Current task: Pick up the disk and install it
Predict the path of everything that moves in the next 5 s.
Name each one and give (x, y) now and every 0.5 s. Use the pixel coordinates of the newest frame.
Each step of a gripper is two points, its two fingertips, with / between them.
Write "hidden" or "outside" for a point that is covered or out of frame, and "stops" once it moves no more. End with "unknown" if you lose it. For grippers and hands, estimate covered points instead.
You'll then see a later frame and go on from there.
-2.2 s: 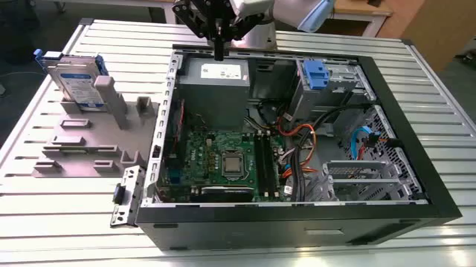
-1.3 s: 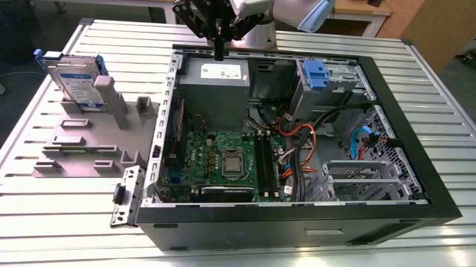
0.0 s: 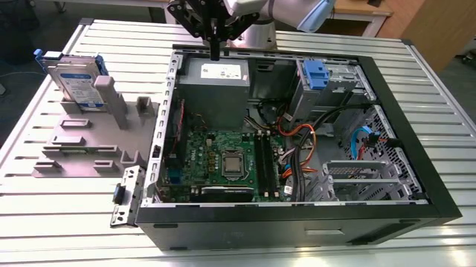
gripper: (218, 58)/(218, 58) (218, 58)/(217, 58) (217, 58)/(216, 58) (212, 58)/(212, 58) (211, 58)/(211, 58) (210, 58)/(210, 58) (210, 58)/(210, 58) (208, 58)/(208, 58) (206, 57)/(206, 57) stops

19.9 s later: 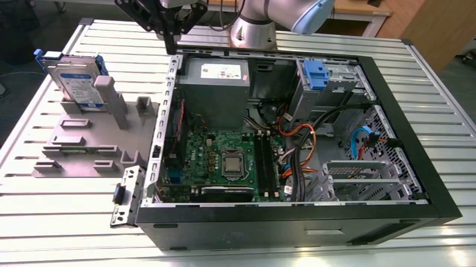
gripper: (176, 52)/(175, 52) (175, 52)/(174, 52) (174, 52)/(174, 52) (174, 52)/(174, 52) (173, 51)/(173, 51) (172, 51)/(172, 51) (172, 51)/(172, 51) (172, 51)/(172, 51) (167, 51)/(167, 51) (161, 51)/(161, 51) (157, 51)/(157, 51)

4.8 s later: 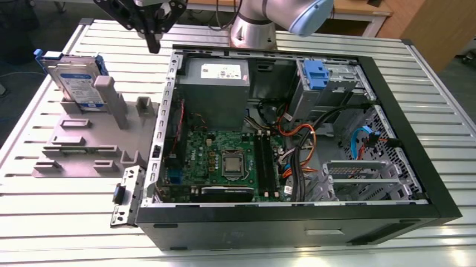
gripper: (159, 51)/(158, 51) (156, 50)/(155, 50) (156, 48)/(156, 48) (156, 48)/(156, 48) (156, 48)/(156, 48) (156, 48)/(155, 48) (151, 48)/(150, 48) (146, 47)/(146, 47) stops

